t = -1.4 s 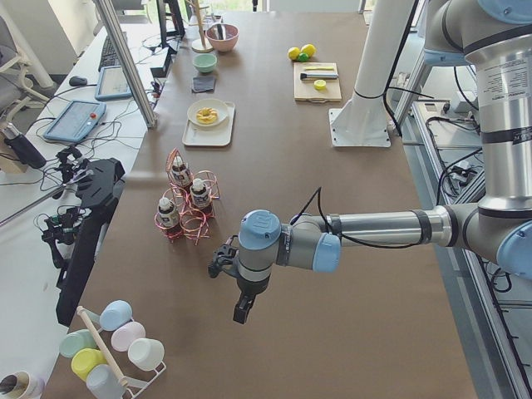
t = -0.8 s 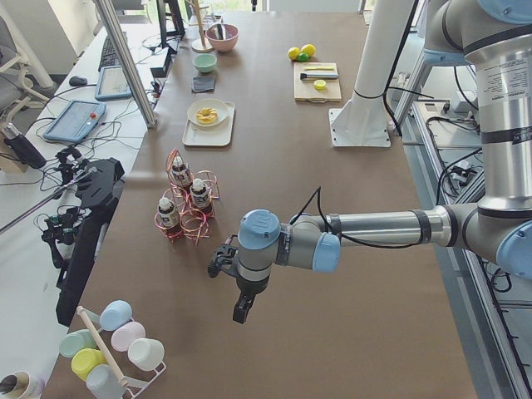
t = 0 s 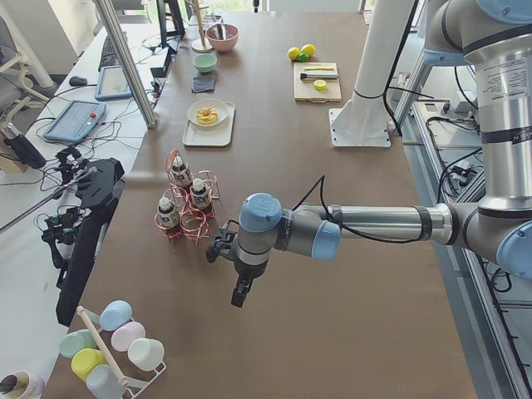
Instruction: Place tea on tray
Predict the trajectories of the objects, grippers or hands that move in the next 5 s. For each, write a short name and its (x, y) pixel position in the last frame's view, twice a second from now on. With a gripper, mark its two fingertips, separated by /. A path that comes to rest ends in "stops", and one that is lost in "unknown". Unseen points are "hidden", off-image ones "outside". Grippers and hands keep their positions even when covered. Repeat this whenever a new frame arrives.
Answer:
tea bottle with white cap: (200, 198) (200, 198) (200, 198) (200, 198) (200, 198) (200, 197) (200, 195) (203, 190) (224, 164) (245, 138) (263, 118)
robot's left gripper: (239, 300)/(250, 273) (220, 241)/(230, 216) (199, 205)/(210, 184) (194, 187)/(204, 168) (189, 187)/(198, 170) (192, 190)/(200, 176) (196, 189)/(201, 180) (195, 180)/(198, 173) (189, 143)/(193, 135) (230, 122)/(232, 115) (264, 100)/(264, 95)
robot's right gripper: (255, 14)/(254, 8) (258, 20)/(255, 15) stops

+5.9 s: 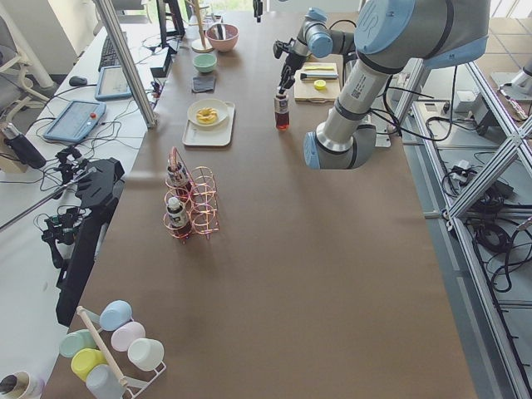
tea bottle with white cap: (282, 110) (284, 111) (285, 111) (285, 111) (285, 111) (285, 111) (285, 111) (285, 111) (284, 111) (271, 101) (248, 103)
robot's left gripper: (281, 95)/(280, 90) (282, 93)/(280, 83) (268, 89)/(269, 79) (250, 100)/(254, 90) (230, 126)/(238, 114) (221, 149)/(231, 135) (219, 153)/(230, 139) (219, 152)/(229, 138) (218, 153)/(229, 139) (217, 156)/(227, 142) (209, 188)/(224, 171)
robot's right gripper: (258, 24)/(255, 19) (254, 23)/(252, 18) (250, 26)/(248, 21) (246, 36)/(246, 31) (251, 56)/(253, 52) (270, 77)/(271, 71) (281, 91)/(281, 83) (284, 97)/(284, 89) (284, 96)/(284, 92) (274, 88)/(274, 84) (245, 86)/(245, 82)

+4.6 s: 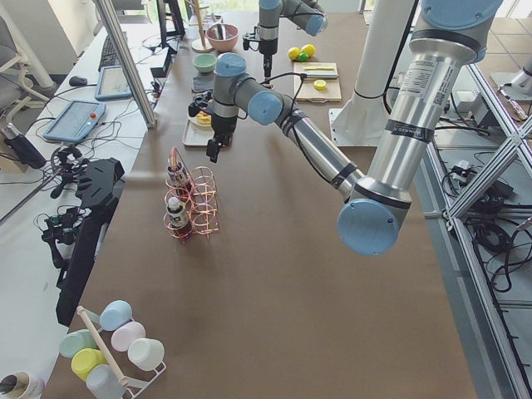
tea bottle with white cap: (269, 99) (242, 104) (215, 108) (208, 115) (205, 120) stops
robot's left gripper: (215, 160)/(226, 145) (209, 197)/(224, 180) (213, 234)/(231, 214) (216, 241)/(234, 219) (216, 240)/(234, 219) (217, 240)/(234, 218) (218, 246)/(234, 222) (229, 264)/(241, 235) (239, 286)/(248, 256) (248, 306)/(256, 274) (248, 304)/(256, 272)
robot's right gripper: (269, 86)/(269, 82) (237, 86)/(238, 82) (211, 94)/(213, 90) (204, 102)/(206, 98) (203, 105)/(205, 101) (199, 98)/(204, 86) (207, 63)/(208, 54) (226, 27)/(223, 18) (247, 8)/outside (258, 9)/(253, 2) (260, 10)/(257, 3)

